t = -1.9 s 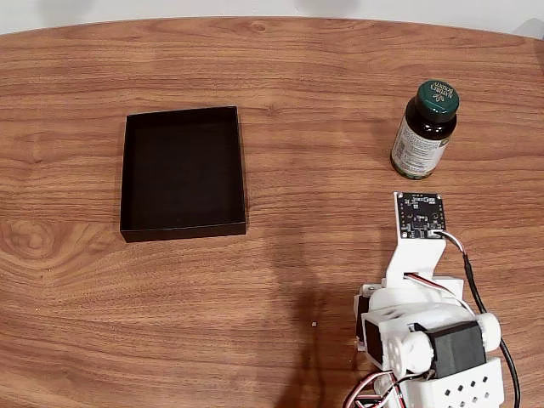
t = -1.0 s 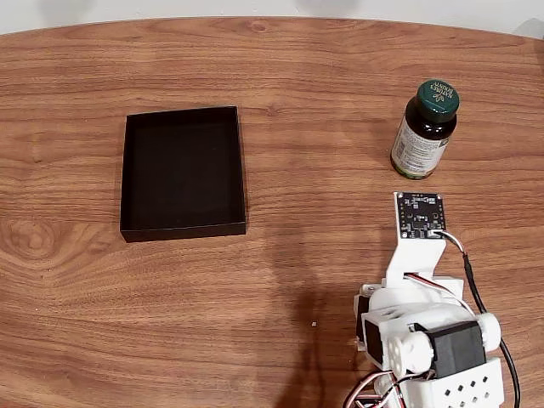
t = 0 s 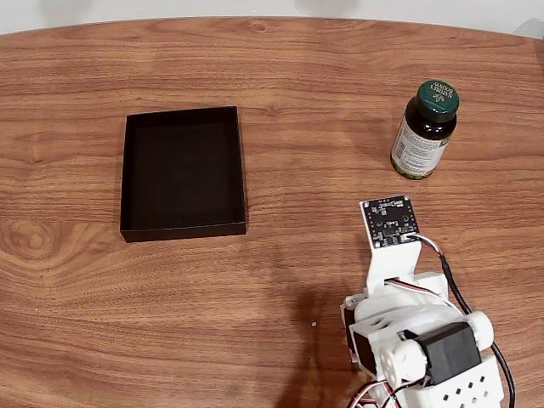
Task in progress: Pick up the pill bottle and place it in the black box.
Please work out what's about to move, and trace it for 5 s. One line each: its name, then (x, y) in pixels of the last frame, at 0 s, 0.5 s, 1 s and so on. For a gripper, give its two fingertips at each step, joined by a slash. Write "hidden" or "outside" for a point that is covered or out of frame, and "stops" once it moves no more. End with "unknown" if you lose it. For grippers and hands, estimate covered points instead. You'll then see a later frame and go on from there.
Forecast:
gripper: (350, 211)/(351, 213) (378, 198)/(378, 201) (443, 171)/(443, 185) (466, 143)/(461, 172) (505, 111)/(494, 139) (523, 96)/(512, 121) (507, 95)/(501, 124) (509, 97)/(494, 123) (499, 100)/(482, 127) (490, 79)/(473, 106) (482, 67)/(466, 94)

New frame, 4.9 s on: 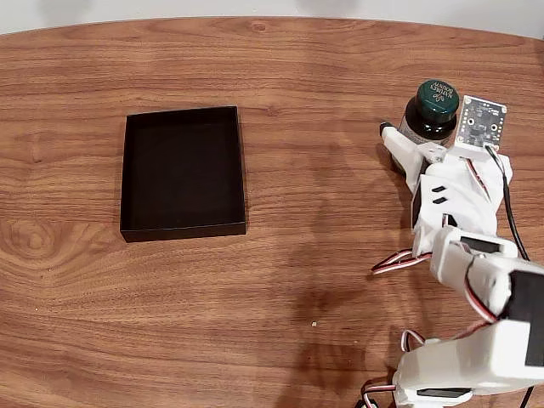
pill bottle with green cap: (425, 130) (425, 130) (425, 130) (415, 130) (405, 130) (374, 130) (305, 138) (241, 148) (206, 137) (185, 140) (182, 148)
gripper: (486, 67)/(470, 94) (478, 64)/(462, 91) (477, 58)/(462, 83) (472, 62)/(461, 82) (462, 65)/(454, 84) (411, 57)/(402, 76) (335, 61)/(323, 78) (270, 76)/(258, 92) (236, 64)/(224, 78) (207, 77)/(197, 90) (203, 90)/(195, 104)

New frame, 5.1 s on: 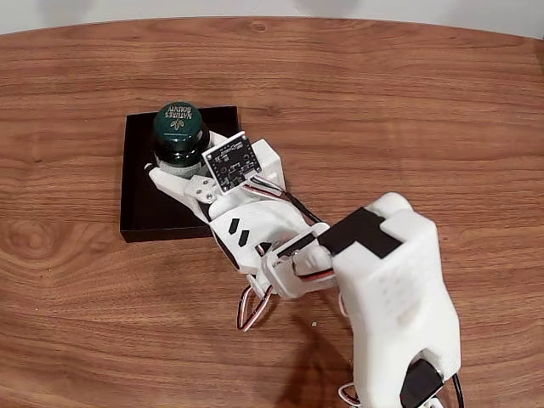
gripper: (205, 89)/(198, 103) (207, 93)/(200, 108) (210, 99)/(201, 117) (262, 86)/(254, 114) (353, 100)/(343, 124) (372, 137)/(372, 137) (368, 204)/(368, 204) (370, 218)/(370, 218) (382, 204)/(382, 204) stops

